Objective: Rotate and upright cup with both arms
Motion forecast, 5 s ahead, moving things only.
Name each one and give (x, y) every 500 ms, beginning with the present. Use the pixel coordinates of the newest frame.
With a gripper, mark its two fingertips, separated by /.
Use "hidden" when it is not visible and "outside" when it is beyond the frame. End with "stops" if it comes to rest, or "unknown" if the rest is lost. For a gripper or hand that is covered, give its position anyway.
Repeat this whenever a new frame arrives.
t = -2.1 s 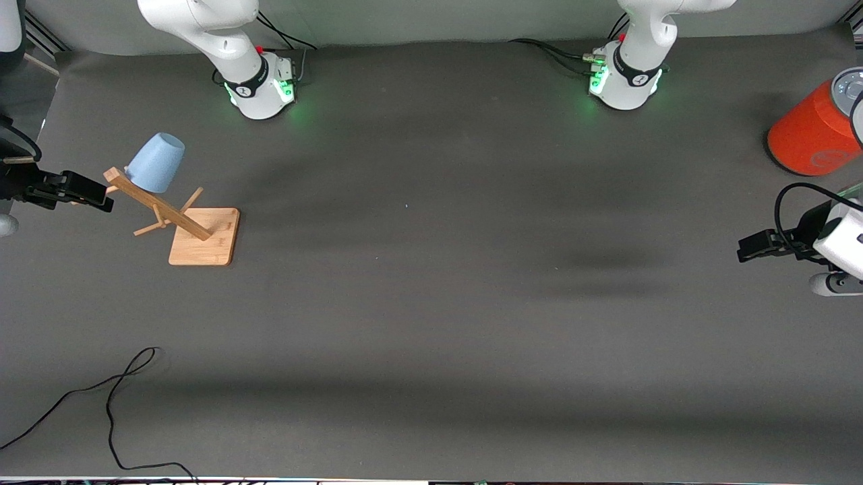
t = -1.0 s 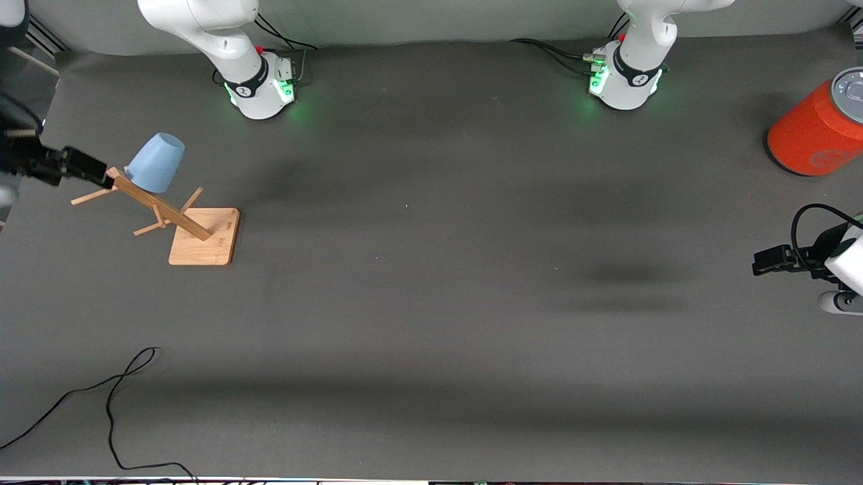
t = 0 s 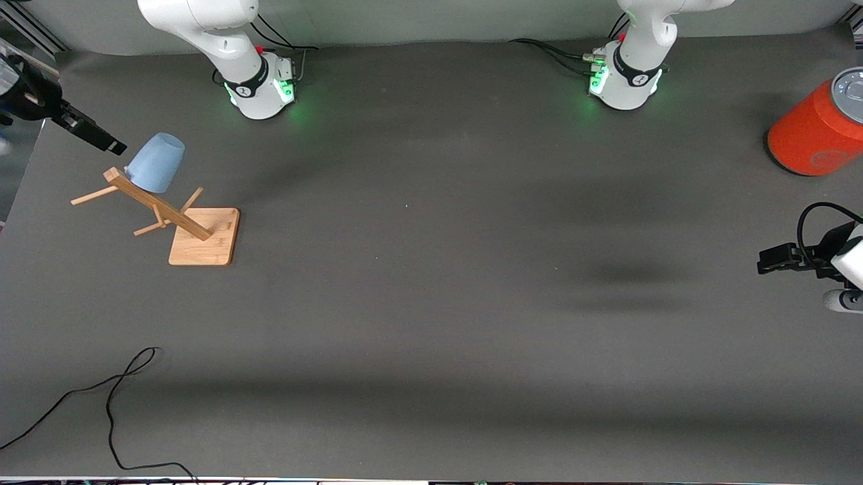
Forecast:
light blue cup: (155, 163) (155, 163) (156, 163) (158, 163) (159, 164) (156, 152) (157, 122) (243, 133) (344, 151) (441, 170) (479, 202)
robot's left gripper: (762, 269)/(816, 273) (762, 269)/(816, 273) (755, 266)/(808, 270) (751, 261)/(805, 266) (755, 250)/(810, 255) (748, 228)/(804, 230) (739, 227)/(795, 228) (735, 242)/(791, 243) (729, 256)/(783, 257) stops
robot's right gripper: (92, 127)/(122, 150) (123, 143)/(152, 166) (138, 151)/(164, 174) (140, 155)/(165, 177) (144, 159)/(166, 179) (144, 151)/(166, 171) (139, 116)/(159, 138) (207, 89)/(225, 115) (319, 102)/(333, 134) (431, 156)/(441, 188) (475, 191)/(480, 218)

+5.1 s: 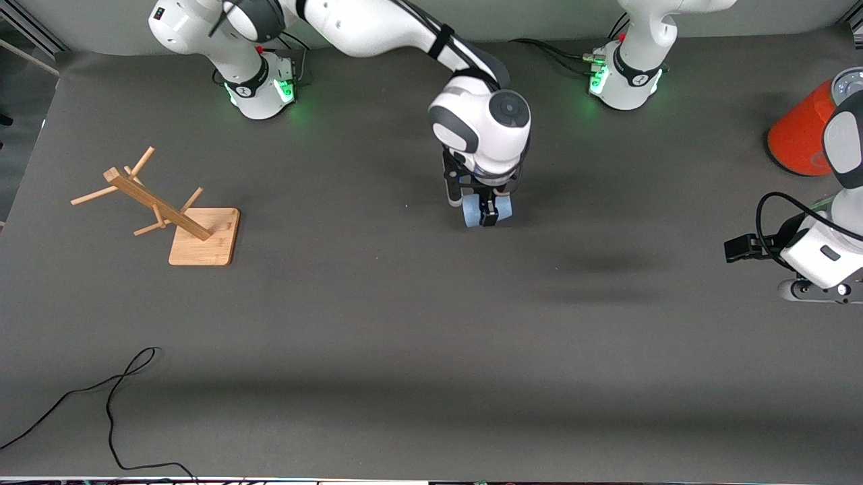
robot's left gripper: (730, 258)/(784, 258) (730, 261)/(784, 262) (730, 261)/(784, 262) (727, 261)/(781, 263) (725, 262)/(779, 263) (717, 262)/(770, 265) (708, 269)/(762, 272) (702, 277)/(754, 280) (633, 272)/(685, 272) (476, 243)/(520, 235) (440, 228)/(476, 225)
robot's right gripper: (477, 194)/(482, 221) (476, 207)/(479, 233) (473, 208)/(478, 238) (479, 204)/(483, 235) (459, 163)/(468, 200) (327, 171)/(356, 209) (158, 188)/(201, 213) (75, 202)/(122, 211) (64, 209)/(114, 212) stops

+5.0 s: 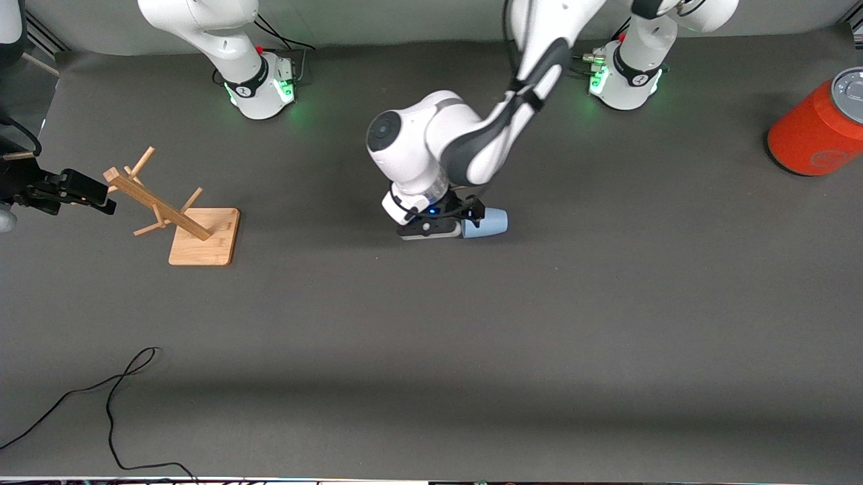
light blue cup: (484, 222) (484, 222) (484, 222) (481, 223) (508, 240) (536, 262) (506, 277) (482, 288) stops
robot's left gripper: (440, 228)/(477, 225) (456, 230)/(484, 231) (471, 226)/(489, 229) (480, 229)/(483, 229) (524, 243)/(527, 242) (554, 266)/(558, 265) (521, 273)/(524, 271) (495, 286)/(497, 284) (490, 291)/(498, 283) (502, 295)/(532, 266) (672, 276)/(714, 251)

